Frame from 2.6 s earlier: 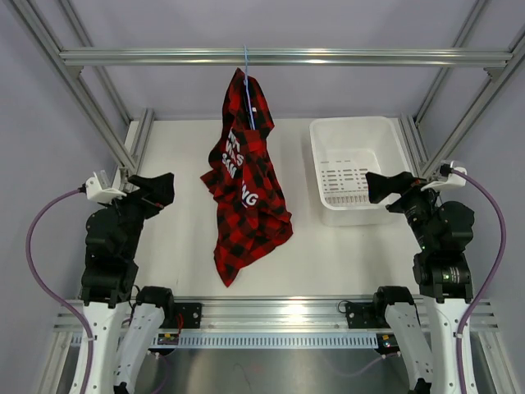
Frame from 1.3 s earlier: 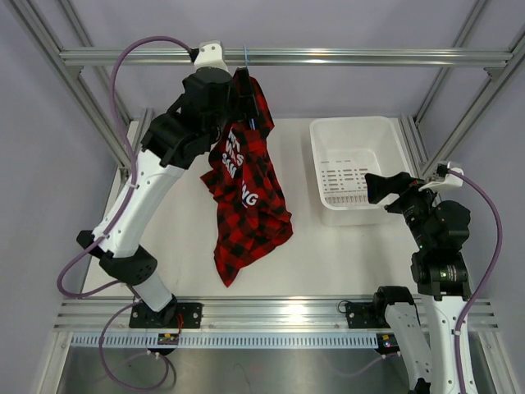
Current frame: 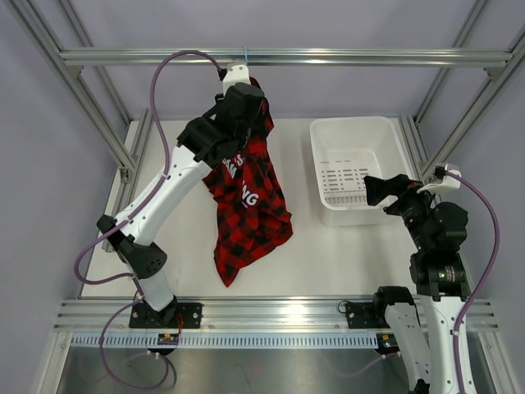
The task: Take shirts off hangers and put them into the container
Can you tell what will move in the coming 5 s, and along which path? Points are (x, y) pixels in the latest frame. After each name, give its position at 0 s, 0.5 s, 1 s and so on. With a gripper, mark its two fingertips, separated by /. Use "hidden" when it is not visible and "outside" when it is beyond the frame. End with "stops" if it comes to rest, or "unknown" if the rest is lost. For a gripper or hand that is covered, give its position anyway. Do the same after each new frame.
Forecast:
red and black plaid shirt: (247, 185) (247, 185) (247, 185) (246, 185) (246, 185) (246, 184) (242, 194) (247, 208) (254, 218) (257, 219) (259, 219)
light blue wire hanger: (249, 103) (249, 103) (249, 103) (247, 103) (246, 103) (236, 101) (229, 123) (252, 154) (279, 176) (284, 175) (289, 174)
robot's left gripper: (238, 121)/(256, 118) (239, 127)/(254, 125) (232, 121)/(254, 118) (241, 119)/(247, 118) (245, 118)/(245, 118) (225, 107)/(225, 107) (223, 139)/(223, 139) (237, 175)/(237, 175) (271, 190)/(271, 190) (279, 185)/(279, 185) (280, 184)/(280, 184)
robot's right gripper: (368, 177)/(393, 182) (368, 177)/(394, 182) (368, 177)/(394, 182) (368, 177)/(394, 182) (368, 177)/(394, 182) (366, 178)/(392, 182) (360, 177)/(384, 180) (347, 166)/(365, 163) (313, 153)/(329, 146) (309, 157)/(321, 152) (307, 157)/(315, 153)

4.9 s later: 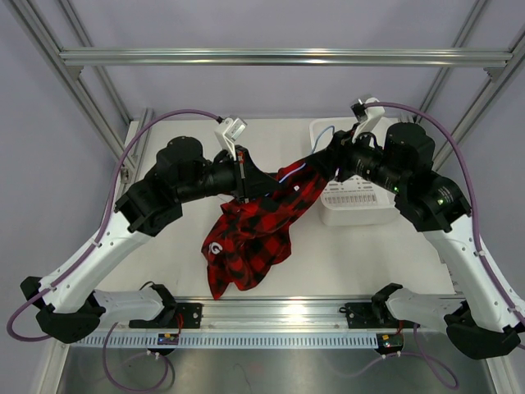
red and black plaid shirt: (259, 219) (259, 220) (259, 220) (261, 221) (264, 213) (266, 211) (268, 211) (266, 217) (263, 222) (269, 224) (259, 229)
light blue wire hanger: (289, 174) (289, 173) (289, 172) (289, 173) (295, 159) (298, 157) (300, 156) (299, 164) (299, 172) (302, 174) (312, 186)
robot's left gripper: (280, 184)/(280, 184) (281, 183)/(281, 183) (278, 179)/(286, 184) (251, 162)/(268, 172) (231, 200)/(249, 211) (230, 208)/(248, 217) (221, 208)/(221, 208) (209, 210)/(209, 210) (197, 222)/(197, 222) (233, 225)/(233, 225) (237, 214)/(237, 214)
robot's right gripper: (307, 158)/(317, 153) (305, 154)/(311, 152) (304, 154)/(308, 152) (305, 154)/(309, 153) (313, 137)/(318, 135) (315, 136)/(320, 135) (323, 137)/(328, 136) (338, 144)/(343, 145) (345, 142)/(347, 142) (347, 135)/(349, 135) (330, 132)/(331, 132)

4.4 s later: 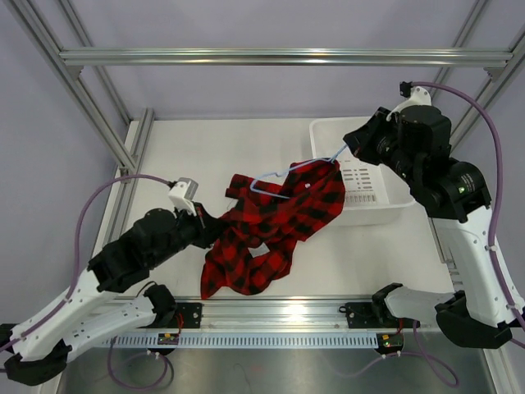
red and black plaid shirt: (270, 223) (260, 228) (254, 234) (250, 235) stops
light blue wire hanger: (301, 173) (312, 183) (309, 210) (297, 194) (297, 187) (302, 187) (293, 185) (289, 184) (287, 185) (283, 185) (273, 184)
robot's left gripper: (227, 223)/(227, 223) (238, 217)/(238, 217) (231, 213)/(237, 214) (215, 197)/(237, 200) (238, 182)/(253, 186) (253, 187)/(272, 194) (269, 189)/(289, 200) (266, 187)/(288, 198) (272, 191)/(284, 196) (272, 193)/(272, 193) (266, 198)/(266, 198)
robot's right gripper: (348, 137)/(349, 137) (334, 129)/(335, 129) (309, 150)/(310, 150) (302, 139)/(303, 139) (306, 134)/(307, 134) (310, 132)/(311, 132) (295, 131)/(296, 131) (293, 130)/(294, 129) (292, 130)/(293, 130) (295, 131)/(296, 131) (280, 138)/(304, 134)

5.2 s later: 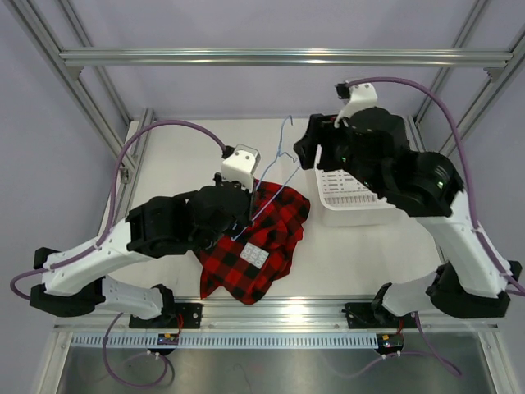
red and black plaid shirt: (249, 236) (249, 236) (249, 236) (249, 236) (249, 236) (249, 236) (249, 236) (246, 236) (238, 238) (237, 237) (255, 213)
light blue wire hanger: (267, 182) (211, 149) (193, 130) (195, 117) (198, 110) (202, 113) (205, 112) stops
robot's left gripper: (254, 194)/(254, 194) (208, 163)/(208, 163) (167, 137)/(167, 137) (182, 127)/(182, 127) (185, 123)/(185, 123) (189, 132)/(190, 132) (176, 146)/(203, 146) (141, 160)/(177, 155) (149, 174)/(183, 171) (156, 181)/(189, 180) (161, 187)/(193, 186)
robot's right gripper: (296, 145)/(323, 142) (347, 179)/(369, 176) (334, 191)/(357, 187) (342, 194)/(365, 190) (342, 194)/(365, 190) (331, 196)/(354, 191) (284, 213)/(308, 206) (256, 234)/(280, 225) (231, 258)/(248, 241) (234, 241)/(244, 236) (258, 219)/(258, 219)

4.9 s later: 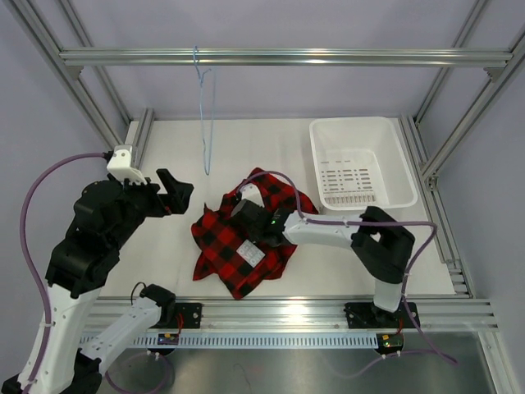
red and black plaid shirt: (249, 232) (271, 155) (345, 165) (348, 182) (341, 190) (343, 187) stops
robot's left gripper: (160, 186)/(192, 185) (161, 187)/(192, 186) (163, 186)/(193, 186) (172, 190)/(200, 191) (175, 192)/(203, 195) (198, 199)/(221, 206) (263, 207)/(281, 222) (291, 203)/(305, 221) (309, 187)/(322, 206) (305, 186)/(315, 203) (316, 200)/(316, 213)
robot's right gripper: (257, 228)/(257, 228) (305, 134)/(305, 134) (384, 128)/(384, 128) (388, 148)/(388, 148) (363, 156)/(363, 156) (357, 160)/(368, 165) (355, 152)/(378, 163) (363, 156)/(387, 167) (364, 166)/(389, 174) (370, 167)/(396, 173) (372, 169)/(399, 174)

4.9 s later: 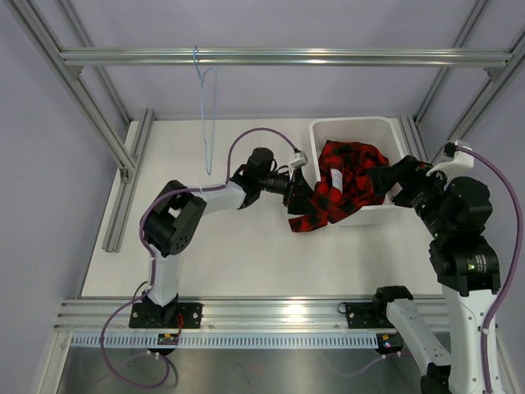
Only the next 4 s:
red and black plaid shirt: (345, 184) (345, 185) (345, 185) (347, 183) (353, 184) (355, 164) (356, 168) (351, 179) (342, 182)
white plastic basket: (362, 169) (362, 169) (362, 169) (362, 169) (362, 169) (362, 169) (361, 169) (355, 171) (346, 174)
robot's left gripper: (316, 197)/(317, 211) (314, 208)/(314, 215) (318, 211)/(318, 211) (327, 202)/(327, 203) (351, 176)/(351, 176) (355, 124)/(355, 124) (354, 151)/(354, 151) (331, 179)/(338, 183) (336, 154)/(353, 169)
robot's right gripper: (371, 168)/(398, 174) (376, 169)/(403, 174) (382, 169)/(410, 173) (384, 171)/(412, 175) (395, 173)/(425, 176) (400, 175)/(431, 178) (399, 174)/(430, 177) (397, 177)/(428, 180) (391, 182)/(422, 184)

